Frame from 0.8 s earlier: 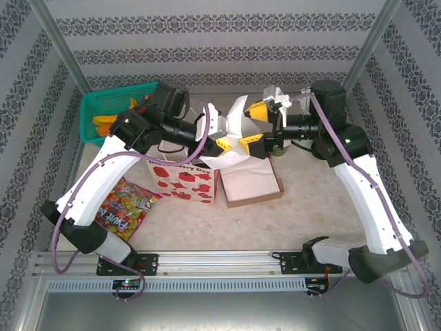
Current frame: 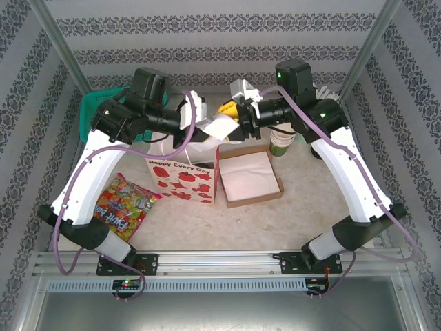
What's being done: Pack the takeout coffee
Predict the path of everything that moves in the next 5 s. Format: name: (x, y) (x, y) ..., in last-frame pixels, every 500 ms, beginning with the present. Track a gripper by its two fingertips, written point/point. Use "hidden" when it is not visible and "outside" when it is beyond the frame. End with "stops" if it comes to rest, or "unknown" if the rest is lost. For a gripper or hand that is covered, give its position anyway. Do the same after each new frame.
white paper napkin: (218, 131) (208, 116) (192, 123) (183, 135) (177, 147) (178, 154) (180, 159) (181, 163) (181, 161) (183, 161) (186, 163)
strawberry print paper bag: (184, 170) (184, 170) (184, 170) (184, 170) (184, 170) (184, 170) (183, 171) (184, 171) (185, 170) (188, 172) (192, 175)
robot's left gripper: (215, 132)/(215, 134) (198, 113)/(203, 132) (115, 100)/(149, 102) (106, 142)/(133, 130) (124, 164)/(147, 150) (125, 165)/(147, 151) (124, 167)/(147, 152) (125, 167)/(147, 153) (126, 168)/(148, 153) (130, 178)/(153, 163) (127, 184)/(151, 169)
robot's right gripper: (216, 131)/(216, 120) (208, 108)/(208, 107) (188, 116)/(188, 115) (173, 127)/(173, 127) (170, 143)/(171, 143) (165, 151)/(171, 149) (163, 160)/(171, 155) (167, 161)/(181, 153) (173, 159)/(178, 156) (194, 139)/(209, 129) (257, 128)/(281, 126)

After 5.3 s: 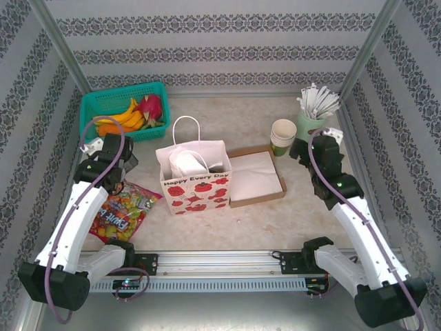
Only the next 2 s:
robot's left gripper: (100, 176)/(124, 159) (88, 181)/(111, 166) (111, 169)/(134, 162) (126, 158)/(150, 156) (124, 158)/(148, 156)
robot's right gripper: (299, 142)/(326, 152) (312, 163)/(336, 175) (305, 161)/(329, 170) (301, 156)/(325, 163) (291, 154)/(315, 157)

